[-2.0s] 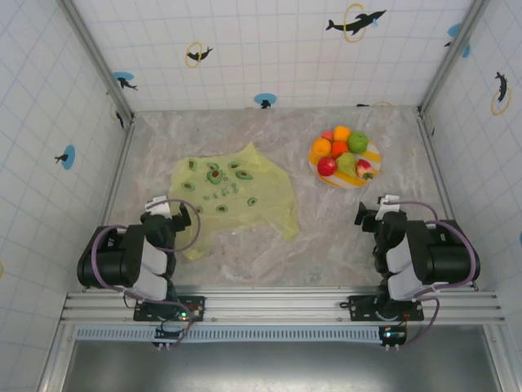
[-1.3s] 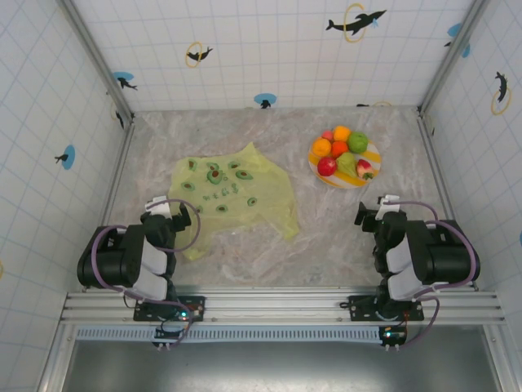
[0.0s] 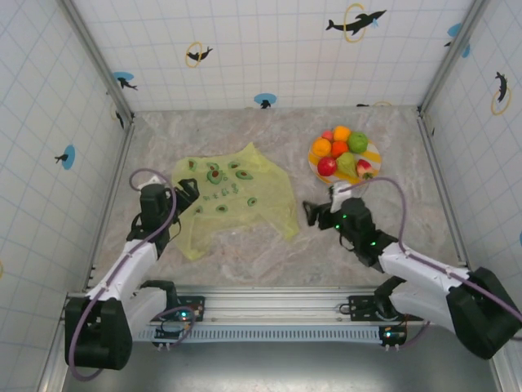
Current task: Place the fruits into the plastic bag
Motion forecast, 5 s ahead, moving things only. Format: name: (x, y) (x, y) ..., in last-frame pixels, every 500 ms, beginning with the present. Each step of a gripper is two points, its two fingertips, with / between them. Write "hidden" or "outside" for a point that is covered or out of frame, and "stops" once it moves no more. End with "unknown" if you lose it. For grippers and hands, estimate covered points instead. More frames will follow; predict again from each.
yellow-green plastic bag: (232, 194) (231, 194) (231, 194) (234, 195) (237, 196) (243, 192) (254, 180) (254, 187) (249, 185) (244, 187) (243, 190)
robot's left gripper: (176, 197)/(193, 181) (189, 199)/(209, 186) (189, 188)/(213, 181) (221, 184)/(244, 199) (239, 195)/(252, 210) (247, 188)/(247, 188) (241, 167)/(241, 167) (241, 168)/(241, 168) (230, 160)/(230, 160) (228, 160)/(228, 160) (224, 160)/(224, 160)
robot's right gripper: (305, 202)/(330, 196) (282, 237)/(301, 225) (284, 218)/(285, 217) (288, 201)/(288, 201) (291, 197)/(291, 197) (288, 178)/(294, 176) (302, 197)/(327, 194) (295, 188)/(313, 192) (299, 188)/(306, 190) (288, 180)/(307, 177) (320, 170)/(345, 171)

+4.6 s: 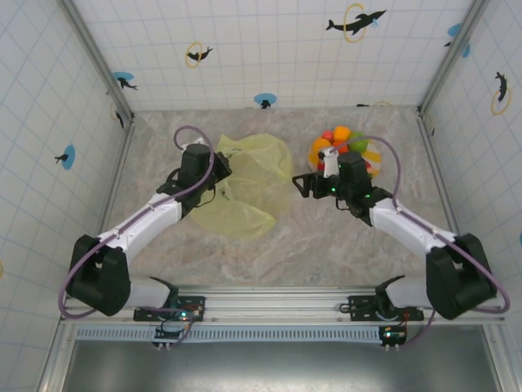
red apple: (326, 167) (326, 167) (326, 167) hidden hidden (303, 212) (286, 201) (264, 188) (250, 180) (249, 182) (247, 184)
robot's left gripper: (227, 160)/(227, 160) (225, 163)/(225, 163) (231, 166)/(231, 166) (230, 165)/(230, 165) (230, 165)/(230, 165) (231, 165)/(231, 165) (233, 165)/(233, 165) (238, 167)/(238, 167) stops
robot's right gripper: (294, 179)/(315, 174) (319, 168)/(344, 172) (316, 167)/(337, 175) (317, 161)/(334, 167) (320, 163)/(333, 167) (305, 204)/(318, 201) (271, 211)/(282, 202) (251, 190)/(263, 182) (239, 183)/(256, 179) (250, 189)/(266, 183) (272, 200)/(290, 189)

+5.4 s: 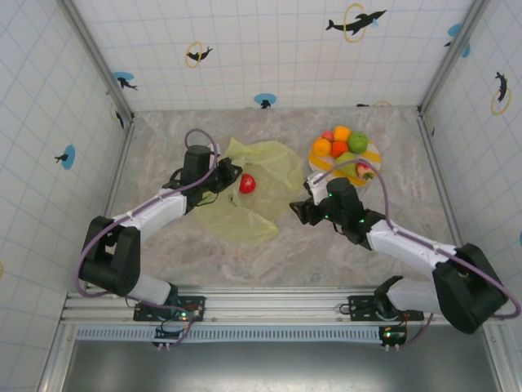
green pear: (347, 164) (347, 164) hidden hidden hidden hidden (279, 196) (275, 191) (268, 182) (261, 174) (257, 171)
robot's right gripper: (290, 204)/(307, 193) (329, 169)/(354, 165) (331, 160)/(358, 152) (333, 166)/(356, 155) (335, 165)/(351, 157) (324, 173)/(341, 168) (285, 215)/(297, 203) (257, 193)/(269, 181) (258, 180)/(272, 171) (253, 170)/(269, 166) (250, 172)/(273, 167)

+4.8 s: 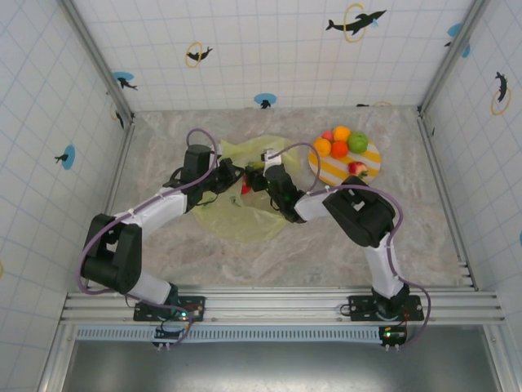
green pear: (257, 170) (257, 171) (264, 180) stops
red and yellow pomegranate: (358, 170) (358, 170) (358, 170) (358, 170) (358, 170) hidden hidden (353, 165) (310, 183) (271, 197) (248, 199)
robot's right gripper: (246, 165)/(267, 162) (258, 183)/(280, 173) (278, 200)/(298, 185) (318, 185)/(343, 183) (344, 179)/(373, 178) (344, 170)/(371, 167) (347, 170)/(365, 167) (348, 169)/(364, 167) (300, 190)/(314, 181) (258, 212)/(269, 199) (242, 206)/(254, 196)

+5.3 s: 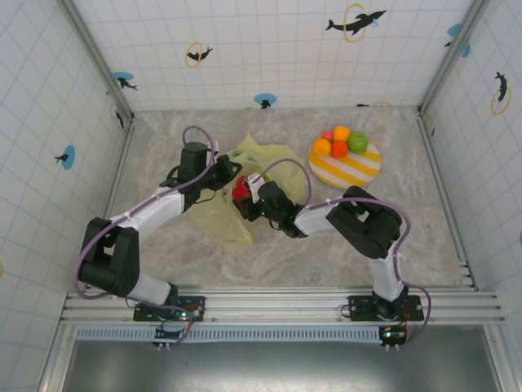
red and yellow pomegranate: (242, 195) (231, 192) (218, 198) stops
robot's right gripper: (234, 201)/(247, 193) (224, 192)/(239, 186) (233, 198)/(248, 192) (254, 218)/(267, 209) (282, 209)/(294, 197) (318, 158)/(342, 158) (309, 135)/(332, 135) (309, 139)/(330, 137) (310, 144)/(329, 142) (311, 146)/(328, 143) (319, 152)/(337, 150)

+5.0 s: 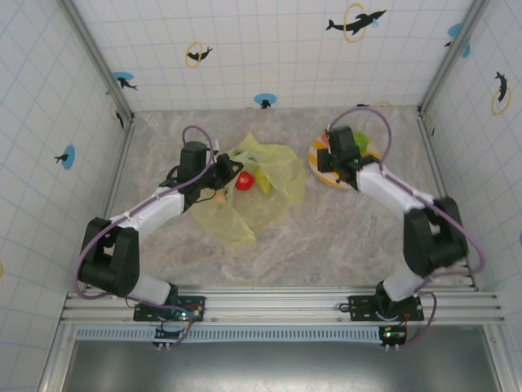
yellow-green plastic bag: (246, 190) (246, 190) (248, 190) (249, 190) (249, 190) (249, 190) (249, 190) (250, 190) (250, 190) (254, 186) (260, 180)
red apple: (244, 180) (244, 180) (244, 181) (244, 181) (244, 181) (244, 180) (244, 180) (244, 180) (244, 180) (249, 185) (258, 192)
red and yellow pomegranate: (219, 198) (219, 198) (220, 200) (221, 201) (223, 200) (225, 199) (225, 199) (225, 199) (225, 199) (233, 201) (247, 204)
orange: hidden (303, 207) (262, 200) (248, 200) (245, 199) (246, 198) (246, 198) (246, 198) (246, 198) (252, 200) (262, 203)
robot's left gripper: (242, 165)/(242, 165) (242, 165)/(242, 165) (242, 166)/(242, 166) (242, 166)/(242, 166) (242, 166)/(242, 166) (242, 166)/(242, 166) (242, 166)/(242, 166) (242, 166)/(242, 166) (242, 166)/(242, 166) (242, 166)/(242, 166) (240, 153)/(240, 153)
robot's right gripper: (320, 156)/(338, 154) (295, 214)/(310, 205) (254, 209)/(267, 198) (241, 204)/(254, 195) (238, 198)/(256, 187) (252, 209)/(266, 197) (276, 230)/(289, 218) (283, 215)/(298, 216) (277, 202)/(287, 208) (281, 205)/(282, 206) (283, 182)/(283, 182)

